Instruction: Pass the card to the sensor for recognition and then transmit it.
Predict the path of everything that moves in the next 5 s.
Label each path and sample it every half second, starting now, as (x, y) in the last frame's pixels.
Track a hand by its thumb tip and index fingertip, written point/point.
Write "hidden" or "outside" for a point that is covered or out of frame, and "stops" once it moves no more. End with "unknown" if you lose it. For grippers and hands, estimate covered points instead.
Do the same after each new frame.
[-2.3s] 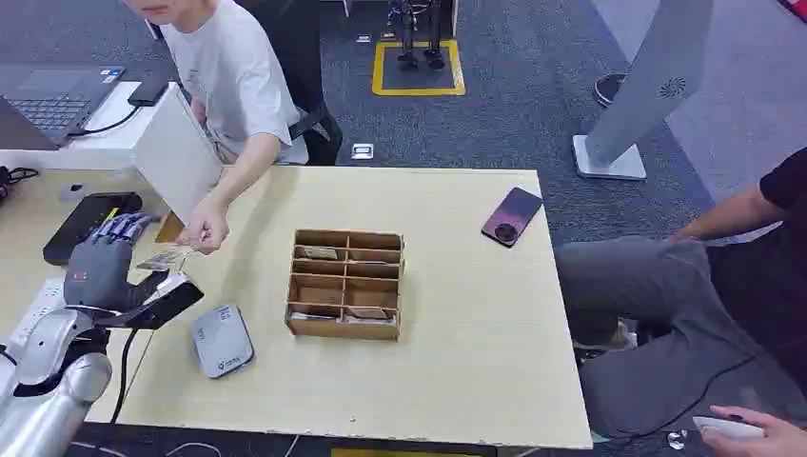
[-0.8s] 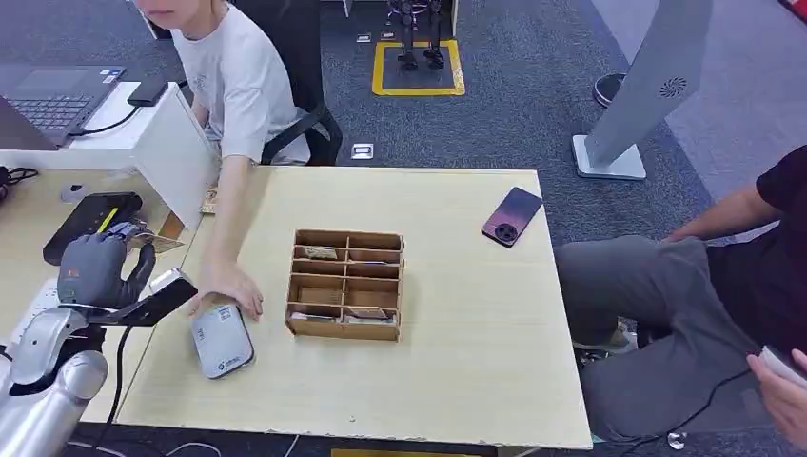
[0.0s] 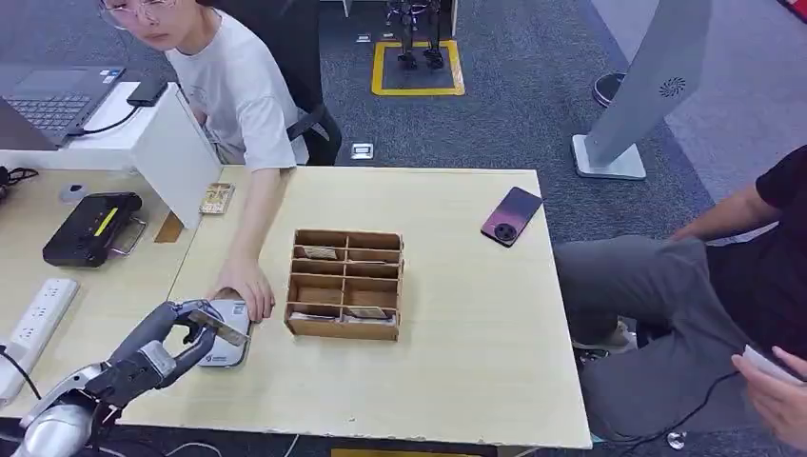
yellow printed card: (219, 329) (203, 324) (187, 318) (177, 315) (178, 317) (190, 322) (208, 325) stops
white handheld controller: (774, 370) (759, 400) (743, 430) (726, 437) (707, 416) (687, 405) (666, 405) (655, 419) (652, 433) (651, 440) (691, 416)
robot hand: (208, 331)/(214, 313) (194, 325)/(199, 309) (181, 320)/(184, 305) (171, 318)/(174, 303) (172, 321)/(174, 306) (184, 326)/(186, 310) (203, 327)/(205, 312) (212, 325)/(214, 310) stops
human hand (white-shirted person) on the right: (209, 297)/(252, 318) (208, 299)/(253, 320) (207, 302)/(253, 321) (206, 303)/(253, 322) (206, 304)/(253, 324) (206, 304)/(254, 324) (208, 303)/(255, 324) (214, 297)/(257, 317) (223, 284)/(259, 300) (235, 266)/(262, 279) (252, 237)/(264, 256)
human hand (black-shirted person): (774, 348)/(733, 359) (756, 379)/(721, 393) (738, 410)/(709, 428) (719, 418)/(694, 438) (700, 398)/(675, 417) (681, 388)/(657, 406) (660, 389)/(638, 408) (648, 402)/(629, 422) (645, 416)/(627, 435) (644, 422)/(627, 442) (693, 399)/(663, 416)

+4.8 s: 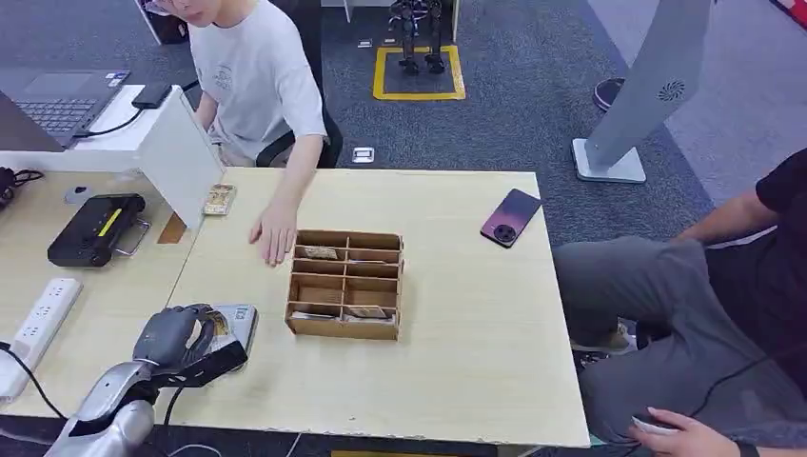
yellow printed card: (212, 324) (212, 324) (128, 229) (23, 111) (11, 75) (9, 75) (26, 85) (71, 109) (79, 116) (91, 121) (109, 133)
white handheld controller: (657, 428) (743, 397) hidden hidden hidden (796, 332) (789, 324) (791, 336) (739, 329) (732, 331) (734, 335)
robot hand: (208, 324)/(212, 311) (208, 324)/(212, 311) (132, 239)/(129, 226) (37, 132)/(25, 120) (5, 103)/(0, 85) (3, 102)/(0, 85) (21, 106)/(13, 95) (68, 115)/(44, 119) (76, 120)/(53, 125) (85, 125)/(61, 129) (102, 137)/(82, 133)
human hand (white-shirted person) on the right: (250, 241)/(264, 260) (256, 232)/(264, 251) (256, 227)/(264, 244) (255, 223)/(265, 237) (207, 157)/(218, 175) (140, 74)/(157, 97) (143, 71)/(171, 98) (168, 73)/(197, 106) (129, 107)/(145, 144) (121, 114)/(120, 135) (138, 130)/(131, 143)
human hand (black-shirted person): (649, 409)/(630, 430) (758, 383)/(711, 394) outside outside outside (785, 336)/(771, 345) (773, 325)/(761, 338) (777, 335)/(763, 346) (711, 326)/(709, 347) (701, 328)/(701, 351) (703, 332)/(703, 355)

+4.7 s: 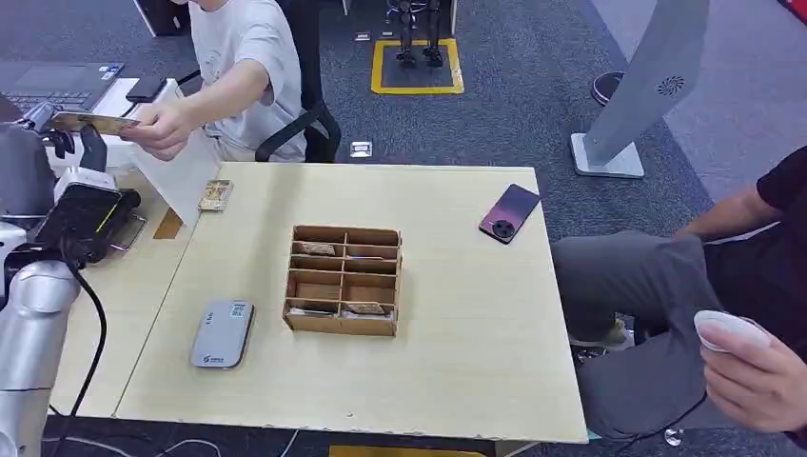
yellow printed card: (95, 124) (118, 140) (134, 150) (155, 140) (230, 164) (214, 197) stops
dark smartphone: hidden hidden hidden hidden hidden (177, 80) (171, 64) (183, 80) (199, 103) stops
white handheld controller: (733, 332) (735, 338) (735, 341) (733, 341) hidden hidden (796, 280) (793, 283) (790, 285) (782, 286) (755, 295)
robot hand: (88, 128)/(64, 130) (110, 143)/(93, 135) (124, 154)/(112, 139) (156, 181)/(87, 95) (159, 182)/(87, 95) (170, 247)/(131, 159) (167, 250)/(129, 161) (167, 251)/(129, 162) (194, 287)/(170, 202) (300, 437)/(337, 367) (304, 433)/(340, 364)
human hand (white-shirted person) on the left: outside outside outside outside outside (158, 63)/(164, 78) (163, 52)/(159, 68) (172, 70)/(172, 86) (182, 94)/(189, 108) (183, 97)/(192, 112) (181, 88)/(190, 106)
human hand (white-shirted person) on the right: (127, 120)/(121, 133) (146, 136)/(138, 150) (158, 146)/(148, 160) (180, 140)/(174, 151) (248, 163)/(246, 173) (206, 191)/(217, 196) (206, 200)/(215, 209) (207, 197)/(213, 208) stops
human hand (black-shirted person): (701, 328)/(702, 352) (703, 334)/(703, 357) (704, 337)/(702, 360) (702, 340)/(704, 362) outside outside (772, 275)/(774, 295) (768, 276)/(771, 297) (763, 278)/(767, 299) (755, 279)/(760, 301) (727, 290)/(737, 312)

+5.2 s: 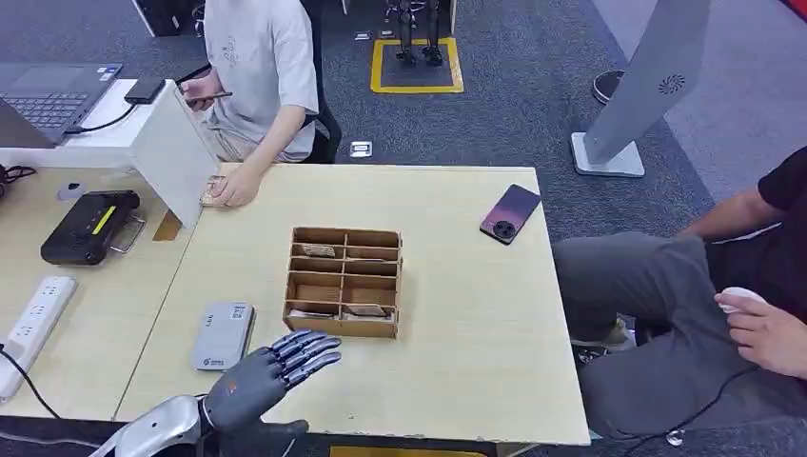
yellow printed card: (314, 313) (314, 313) (314, 313) (314, 313) (314, 313) (314, 313) (314, 313) (313, 314) (309, 317) (304, 309) (287, 273)
dark smartphone: (203, 97) (204, 101) (206, 101) (207, 107) (204, 99) (200, 88) (198, 81) (205, 100) (206, 133) stops
white handheld controller: (743, 300) (725, 299) (695, 288) (677, 293) (670, 296) (666, 299) (664, 303) (666, 310) (667, 311) hidden hidden
robot hand: (306, 424)/(340, 356) (303, 391)/(330, 329) (305, 374)/(334, 311) (313, 360)/(338, 296) (312, 355)/(336, 289) (310, 351)/(331, 284) (309, 347)/(328, 279) (313, 338)/(324, 282) (308, 321)/(315, 308) (299, 308)/(308, 298) (258, 244)/(280, 250)
human hand (white-shirted person) on the left: (180, 86)/(190, 104) (185, 93)/(194, 107) (188, 96)/(195, 111) (189, 101)/(195, 116) (188, 91)/(192, 107) (187, 77)/(188, 93) (186, 69)/(185, 86) (190, 92)/(192, 107) (197, 121)/(200, 134) stops
human hand (white-shirted person) on the right: (211, 192)/(216, 203) (212, 192)/(214, 205) (211, 192)/(214, 205) (218, 191)/(219, 202) (215, 154)/(213, 166) (210, 109)/(205, 121) (205, 76)/(197, 88) (213, 96)/(203, 112) (250, 136)/(245, 153) stops
human hand (black-shirted person): (716, 297)/(728, 318) (700, 295)/(711, 316) (671, 284)/(682, 304) (653, 290)/(665, 310) (647, 295)/(659, 313) (644, 299)/(655, 317) (643, 303)/(652, 321) (646, 310)/(653, 327) (677, 296)/(682, 315) (798, 237)/(792, 261) outside

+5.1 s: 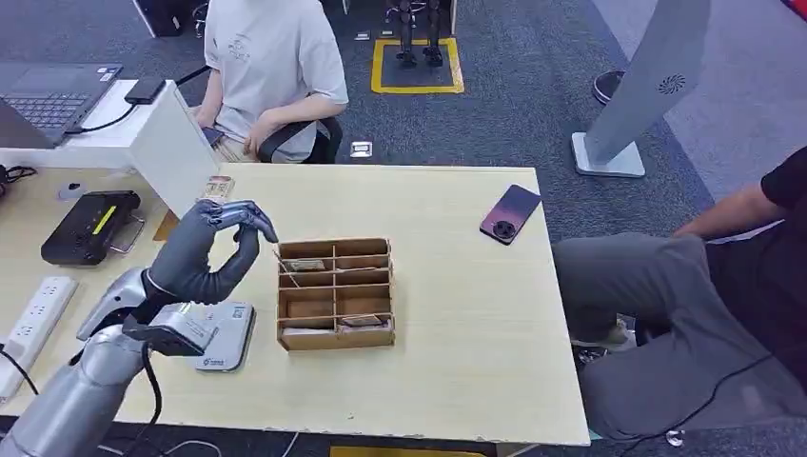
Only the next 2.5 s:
yellow printed card: (284, 265) (184, 181) (98, 115) (97, 111) (119, 117) (194, 166)
white handheld controller: hidden hidden (746, 304) (746, 289) (775, 327) hidden
robot hand: (250, 231)/(275, 240) (147, 152)/(168, 154) (68, 98)/(76, 91) (71, 100)/(78, 91) (95, 107)/(105, 97) (129, 136)/(75, 52)
human hand (white-shirted person) on the right: (250, 136)/(245, 153) (221, 119)/(221, 137) (199, 111)/(202, 140) (124, 122)/(119, 131) (143, 130)/(135, 136) (208, 159)/(209, 169)
human hand (black-shirted person): outside outside (720, 311)/(716, 324) (719, 295)/(716, 311) (760, 328)/(744, 343) outside

